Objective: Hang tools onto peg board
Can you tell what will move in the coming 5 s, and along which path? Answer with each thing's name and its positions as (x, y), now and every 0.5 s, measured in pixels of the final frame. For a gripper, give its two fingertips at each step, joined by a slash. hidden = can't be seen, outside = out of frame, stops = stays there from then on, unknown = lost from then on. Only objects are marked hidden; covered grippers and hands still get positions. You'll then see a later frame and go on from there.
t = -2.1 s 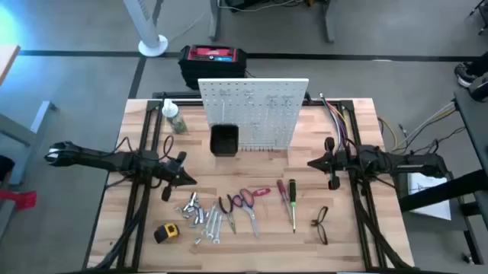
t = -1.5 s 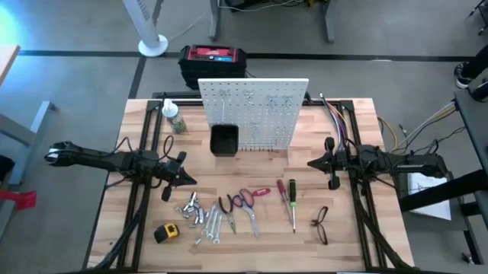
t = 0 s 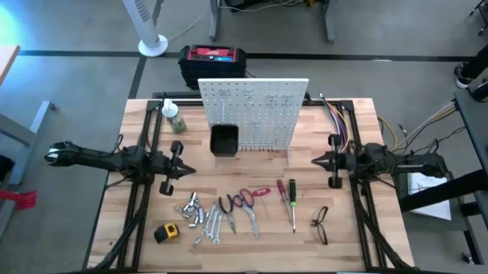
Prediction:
green and black screwdriver: (293, 201) (293, 201) (293, 201) (293, 201) (293, 201) (293, 201) (293, 201) (298, 199) (290, 190) (278, 150) (266, 110)
black-framed safety glasses: (320, 225) (320, 225) (320, 225) (320, 225) (320, 225) (320, 225) (320, 225) (328, 221) (334, 216) stops
robot's left gripper: (196, 171)/(196, 171) (197, 167)/(197, 167) (209, 170)/(209, 170) (216, 195)/(216, 195) (225, 199)/(225, 199) (222, 204)/(222, 204) (221, 206)/(221, 206) (221, 206)/(221, 206) (221, 206)/(221, 206) (216, 198)/(216, 198) (215, 194)/(215, 194)
robot's right gripper: (311, 160)/(311, 160) (303, 157)/(303, 157) (298, 166)/(298, 166) (298, 179)/(298, 179) (295, 184)/(300, 182) (289, 185)/(297, 179) (289, 190)/(296, 186) (290, 191)/(294, 188) (278, 179)/(280, 176) (270, 151)/(271, 146) (265, 102)/(266, 95)

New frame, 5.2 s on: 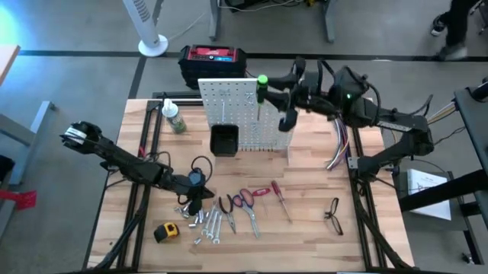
green and black screwdriver: (261, 94) (252, 67) (251, 66) (251, 70) (247, 83) (247, 89) stops
robot's left gripper: (214, 197)/(214, 197) (213, 202)/(213, 202) (213, 204)/(213, 204) (213, 205)/(213, 205) (213, 205)/(213, 205) (213, 207)/(213, 207) (214, 202)/(214, 202) (222, 199)/(222, 199) (227, 191)/(227, 191) (229, 186)/(229, 186) (229, 182)/(229, 182)
robot's right gripper: (259, 87)/(261, 80) (251, 58)/(253, 52) (252, 55)/(255, 49) (246, 64)/(248, 58) (241, 80)/(243, 73) (249, 81)/(253, 72) (277, 111)/(279, 100) (286, 164)/(287, 155) (284, 176)/(287, 170) (276, 186)/(280, 181) (273, 191)/(277, 185)

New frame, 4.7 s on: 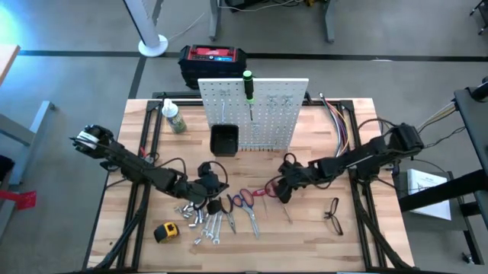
red screwdriver: (280, 196) (278, 193) (275, 189) (279, 152) (283, 116) (283, 81) (279, 80) (281, 80) (284, 81) (285, 82) (283, 87)
robot's right gripper: (273, 189)/(277, 183) (274, 189)/(277, 186) (268, 185)/(268, 182) (274, 149)/(274, 145) (292, 110)/(293, 105) (284, 76)/(286, 71) (279, 73)/(281, 69) (281, 74)/(283, 70) (285, 74)/(287, 70) (288, 74)/(290, 70) (279, 84)/(281, 80)

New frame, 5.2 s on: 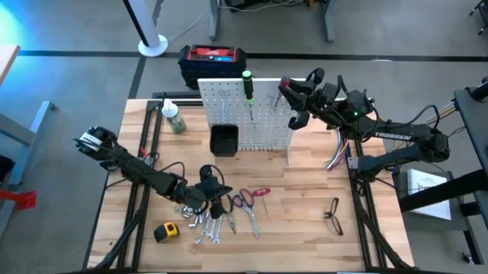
red screwdriver: (281, 89) (278, 92) (269, 99) (265, 98) (265, 97) (265, 97) (267, 95) (270, 93) (272, 91) stops
robot's right gripper: (278, 86)/(279, 83) (276, 89)/(280, 81) (278, 91)/(282, 81) (272, 99)/(275, 92) (273, 98)/(279, 85) (257, 101)/(264, 85) (255, 91)/(260, 82) (262, 83)/(265, 80) (269, 83)/(272, 80) (272, 87)/(278, 82) (283, 84)/(292, 77)

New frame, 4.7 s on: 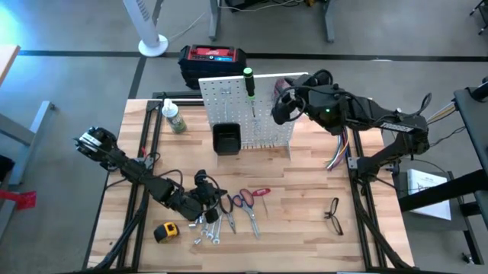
robot's left gripper: (227, 192)/(227, 192) (227, 192)/(227, 192) (227, 195)/(227, 195) (227, 199)/(227, 199) (233, 199)/(233, 199) (236, 193)/(236, 193) (237, 187)/(237, 187) (238, 186)/(238, 186) (246, 188)/(246, 189) (255, 199)/(255, 204) (264, 211)/(263, 216)
robot's right gripper: (277, 86)/(285, 80) (290, 91)/(299, 82) (289, 145)/(294, 136) (276, 187)/(277, 180) (268, 193)/(267, 186) (267, 195)/(265, 187) (266, 191)/(265, 189) (265, 184)/(265, 182) (265, 182)/(265, 180) (262, 190)/(262, 188) (262, 193)/(262, 192)

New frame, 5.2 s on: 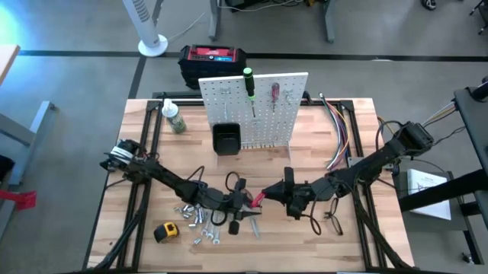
red T-handle hex key: (258, 200) (258, 198) (259, 195) (258, 183) (249, 167) (260, 168) (262, 165) (265, 164) (270, 164) (285, 145) (301, 116)
robot's left gripper: (261, 210)/(260, 215) (262, 200)/(261, 206) (263, 204)/(263, 205) (258, 182)/(258, 182) (251, 168)/(251, 168) (261, 165)/(261, 165) (261, 162)/(261, 162) (262, 163)/(262, 163) (262, 165)/(262, 165) (262, 167)/(264, 169) (263, 168)/(266, 172)
robot's right gripper: (263, 193)/(262, 192) (263, 191)/(263, 190) (263, 191)/(263, 190) (268, 180)/(270, 168) (271, 177)/(274, 166) (265, 179)/(270, 166) (265, 175)/(272, 162) (266, 170)/(270, 161) (268, 165)/(268, 163) (286, 145)/(286, 144) (310, 104)/(310, 103)

